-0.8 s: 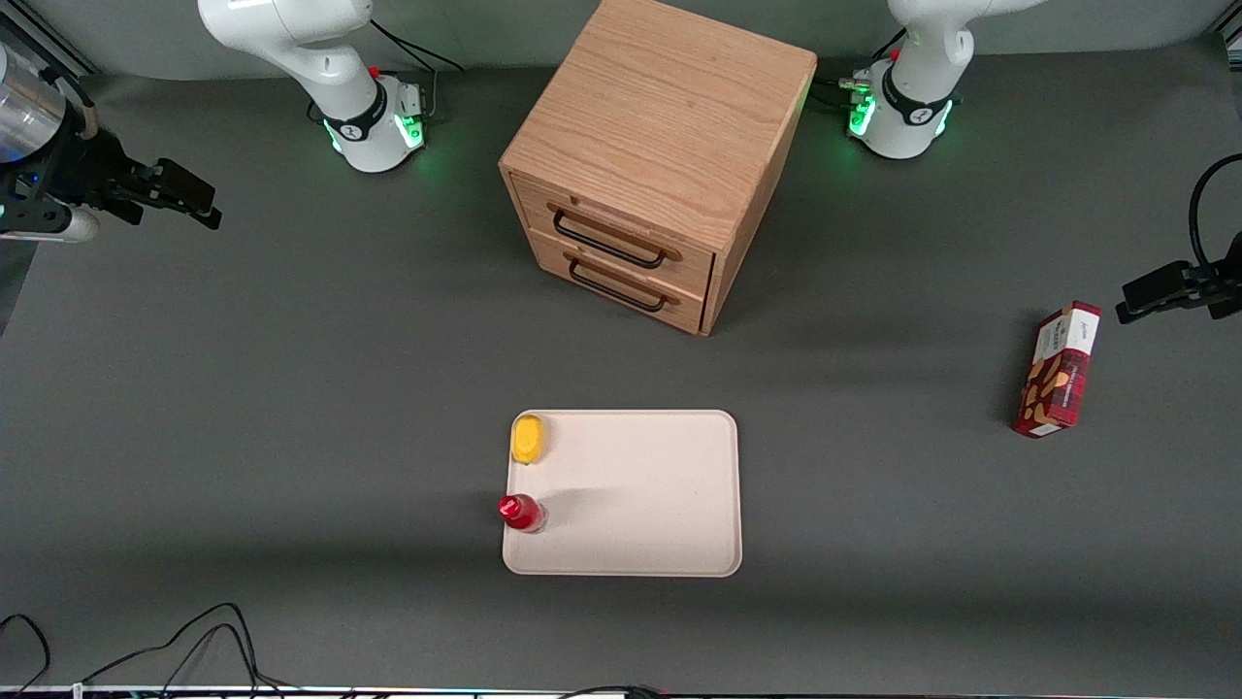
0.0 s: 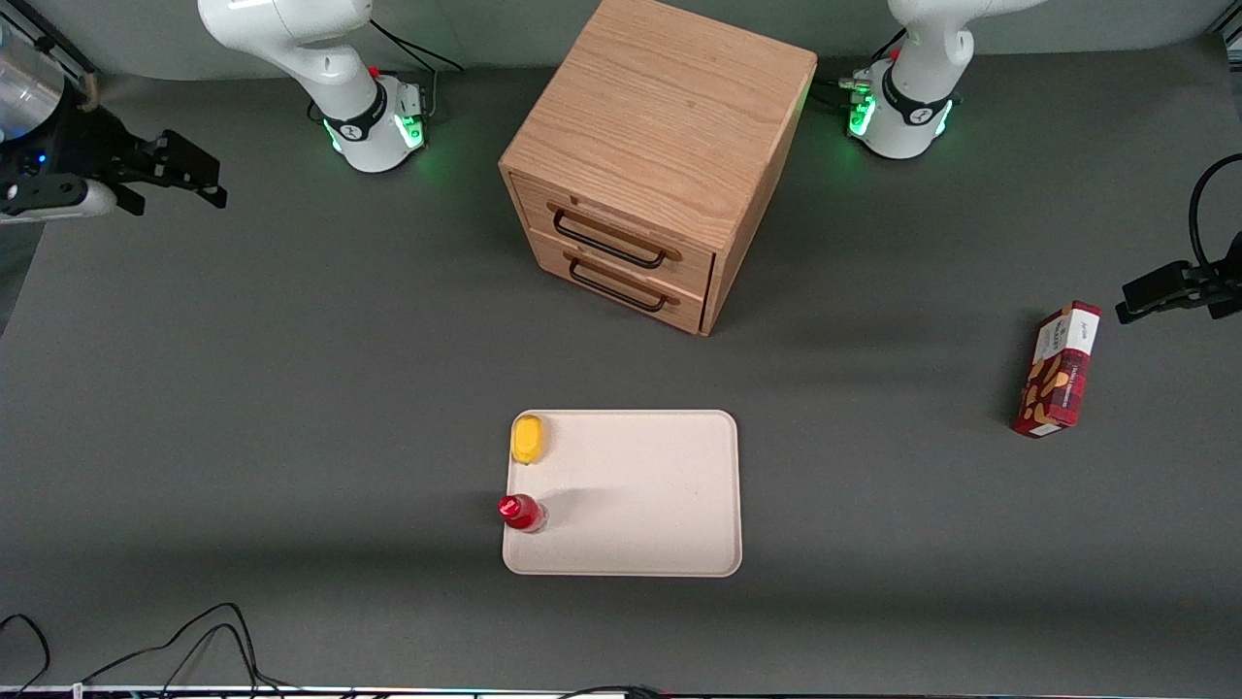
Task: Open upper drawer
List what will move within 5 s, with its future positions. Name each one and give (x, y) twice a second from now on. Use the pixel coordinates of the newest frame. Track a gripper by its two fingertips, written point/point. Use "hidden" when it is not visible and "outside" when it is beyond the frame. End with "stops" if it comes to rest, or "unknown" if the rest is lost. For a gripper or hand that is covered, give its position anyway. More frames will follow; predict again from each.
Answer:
upper wooden drawer with black handle: (646, 175) (646, 175) (646, 175) (646, 175) (646, 175) (644, 179) (632, 203) (607, 250) (591, 277) (582, 294) (574, 307)
gripper: (146, 210)/(221, 203) (286, 217)/(342, 170) (473, 249)/(511, 191) (551, 294)/(578, 239) (582, 298)/(608, 246) (590, 297)/(616, 245) (577, 327)/(604, 277) (542, 377)/(571, 329) (540, 415)/(569, 368) (523, 444)/(553, 398) (509, 450)/(540, 403)

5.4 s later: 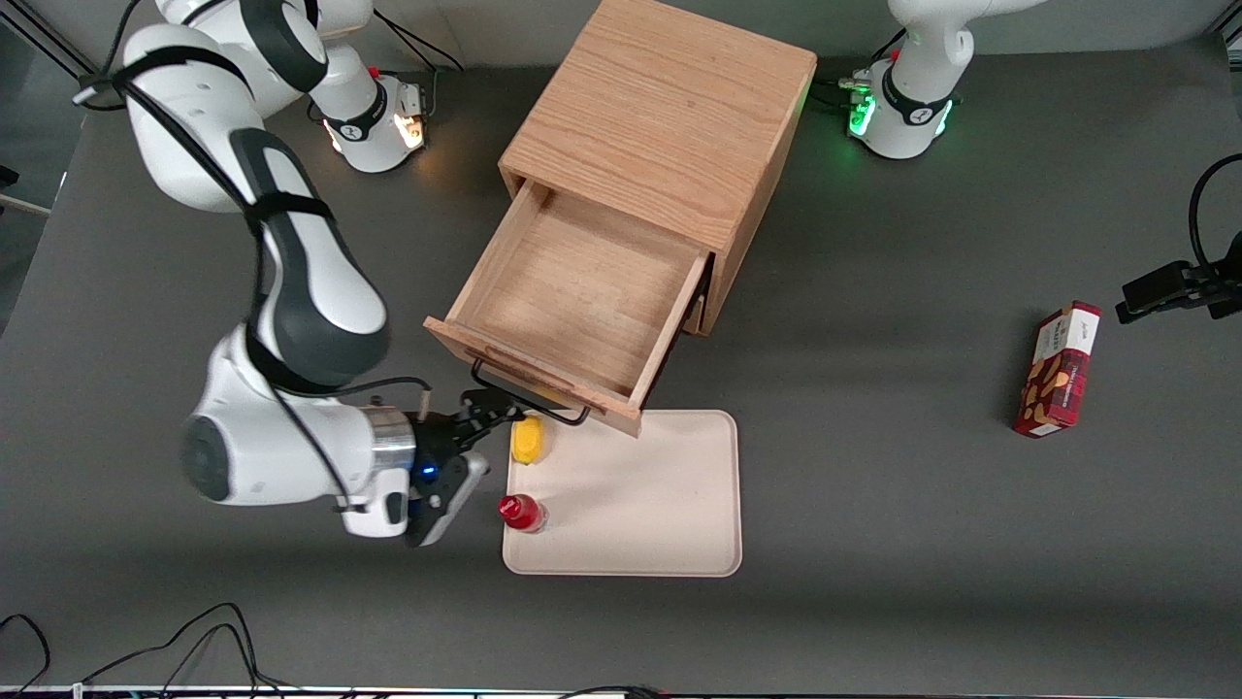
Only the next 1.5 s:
gripper: (490, 464)/(524, 415) (333, 446)/(385, 390) (189, 235)/(261, 189) (160, 173)/(234, 156)

